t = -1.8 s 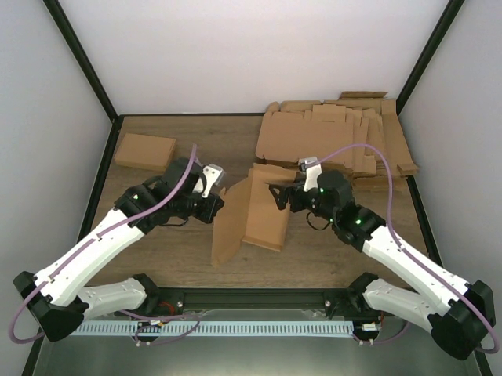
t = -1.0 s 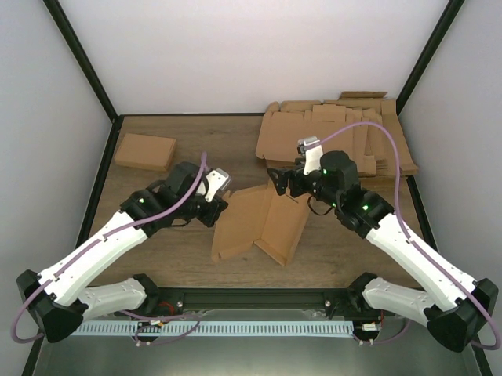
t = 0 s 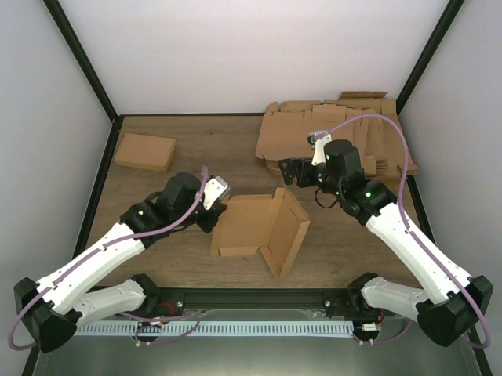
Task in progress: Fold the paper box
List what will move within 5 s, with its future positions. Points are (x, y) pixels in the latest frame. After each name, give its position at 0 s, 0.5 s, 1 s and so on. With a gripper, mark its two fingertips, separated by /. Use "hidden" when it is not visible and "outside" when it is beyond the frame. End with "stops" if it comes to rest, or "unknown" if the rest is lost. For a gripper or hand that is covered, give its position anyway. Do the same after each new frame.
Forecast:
partly folded cardboard box: (263, 229) (263, 230) (264, 231) (264, 231) (260, 218) (257, 204) (245, 183) (238, 175) (238, 173) (239, 174) (244, 178)
robot's left gripper: (225, 207)/(226, 207) (227, 207)/(227, 207) (229, 207)/(229, 207) (229, 207)/(229, 207) (227, 206)/(227, 206) (220, 196)/(221, 196) (213, 188)/(213, 188) (204, 182)/(204, 182) (205, 184)/(205, 184) (207, 185)/(207, 186) (212, 189)/(212, 190)
robot's right gripper: (279, 162)/(308, 159) (282, 161)/(308, 159) (279, 165)/(301, 164) (280, 168)/(301, 165) (278, 166)/(298, 163) (280, 168)/(301, 164) (279, 172)/(301, 167) (280, 192)/(299, 185) (264, 207)/(282, 194) (267, 185)/(283, 180) (269, 180)/(282, 177)

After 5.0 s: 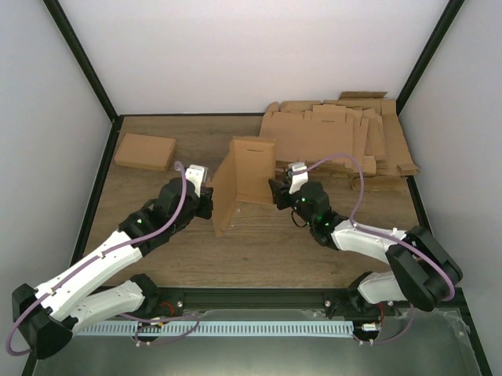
partly folded cardboard box: (244, 179) (246, 179) (248, 179) (261, 186) (270, 200) (267, 201) (268, 201) (269, 200) (268, 199) stops
robot's left gripper: (212, 190)/(212, 190) (213, 190)/(214, 190) (208, 190)/(228, 195) (194, 159)/(212, 159) (215, 181)/(224, 178) (232, 181)/(237, 179) (245, 183)/(250, 182) (245, 184)/(251, 184) (242, 185)/(248, 185) (232, 176)/(239, 176) (236, 177)/(243, 174)
robot's right gripper: (269, 180)/(282, 177) (269, 172)/(280, 170) (273, 168)/(274, 168) (281, 173)/(282, 173) (290, 189)/(291, 189) (287, 190)/(288, 190) (286, 191)/(289, 190) (286, 191)/(291, 190) (288, 187)/(291, 187) stops

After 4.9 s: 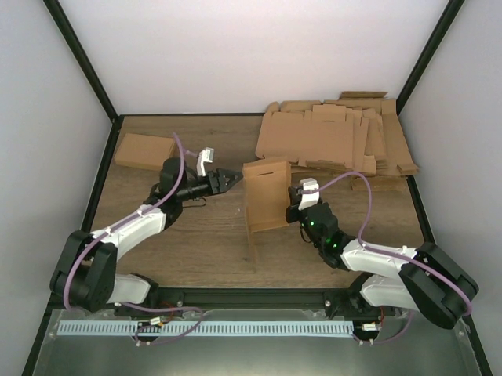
partly folded cardboard box: (265, 200) (264, 200) (264, 201) (264, 201) (262, 200) (261, 200) (260, 200) (255, 199) (252, 203) stops
robot's left gripper: (235, 177)/(242, 175) (238, 174)/(245, 172) (239, 165)/(251, 169) (236, 167)/(249, 171) (241, 160)/(249, 162) (242, 165)/(247, 166) (246, 165)/(246, 165) (246, 163)/(246, 163) (240, 169)/(241, 169) stops
robot's right gripper: (290, 189)/(290, 188) (289, 189)/(289, 189) (288, 189)/(288, 189) (288, 190)/(288, 190) (288, 190)/(289, 190) (288, 190)/(288, 190) (286, 191)/(290, 189) (280, 179)/(298, 175) (299, 163)/(314, 161) (290, 174)/(299, 174) (281, 183)/(288, 183)

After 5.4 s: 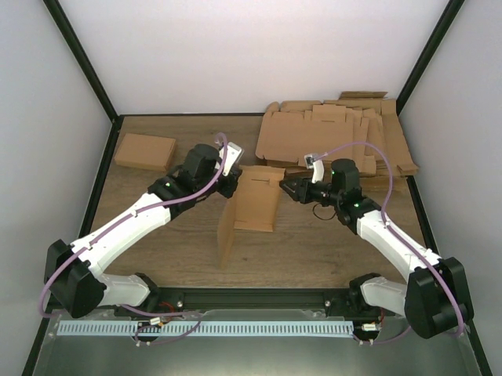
partly folded cardboard box: (251, 206) (251, 206) (250, 206) (249, 206) (248, 205) (248, 205) (248, 205) (250, 204) (249, 209) (247, 214) (236, 212)
robot's left gripper: (240, 171)/(241, 172) (235, 168)/(250, 176) (238, 170)/(245, 173) (245, 173)/(253, 176) (247, 172)/(256, 175) (207, 155)/(213, 155) (224, 177)/(228, 176) (234, 179)/(236, 178) (235, 183)/(237, 182) (235, 182)/(238, 181) (227, 170)/(233, 171)
robot's right gripper: (281, 183)/(287, 182) (280, 185)/(286, 183) (280, 184)/(285, 183) (279, 184)/(285, 183) (279, 184)/(285, 182) (279, 183)/(285, 182) (279, 183)/(285, 182) (278, 183)/(284, 181) (277, 187)/(283, 185) (278, 186)/(279, 185) (273, 184)/(273, 184)

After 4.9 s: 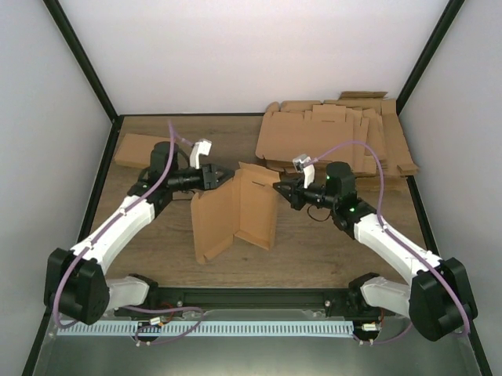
partly folded cardboard box: (236, 211) (234, 216) (232, 220) (227, 222) (227, 222) (230, 222) (229, 222) stops
robot's left gripper: (229, 173)/(234, 173) (206, 163)/(213, 164) (191, 177)/(197, 174) (207, 184)/(212, 183) (215, 189)/(219, 188) (221, 190)/(225, 190) (215, 180)/(219, 178) (226, 187)/(228, 186) (226, 187)/(228, 187) (228, 190)/(229, 190) (228, 191)/(230, 192)
robot's right gripper: (274, 185)/(274, 185) (271, 189)/(271, 189) (268, 195)/(268, 195) (263, 198)/(263, 198) (263, 199)/(263, 198) (263, 198)/(264, 197) (263, 198)/(264, 198) (263, 198)/(264, 198) (264, 202)/(266, 198) (264, 204)/(268, 197) (263, 202)/(272, 184)

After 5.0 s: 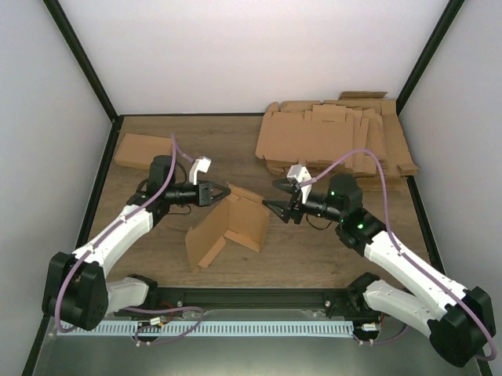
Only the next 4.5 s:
partly folded cardboard box: (228, 226) (234, 226) (235, 232) (235, 237) (235, 239) (235, 237) (235, 229) (234, 224) (236, 219) (233, 215)
robot's left gripper: (228, 191)/(230, 192) (227, 193)/(229, 194) (228, 195)/(230, 196) (229, 198)/(231, 198) (221, 193)/(230, 196) (221, 195)/(228, 197) (223, 186)/(228, 186) (224, 180)/(229, 180) (214, 172)/(223, 173) (199, 162)/(215, 165)
robot's right gripper: (263, 202)/(272, 183) (261, 161)/(273, 149) (255, 175)/(263, 170) (252, 201)/(258, 195) (251, 208)/(254, 202) (253, 206)/(256, 201) (263, 194)/(264, 193) (265, 190)/(265, 189) (264, 185)/(265, 184) (261, 184)/(261, 183)

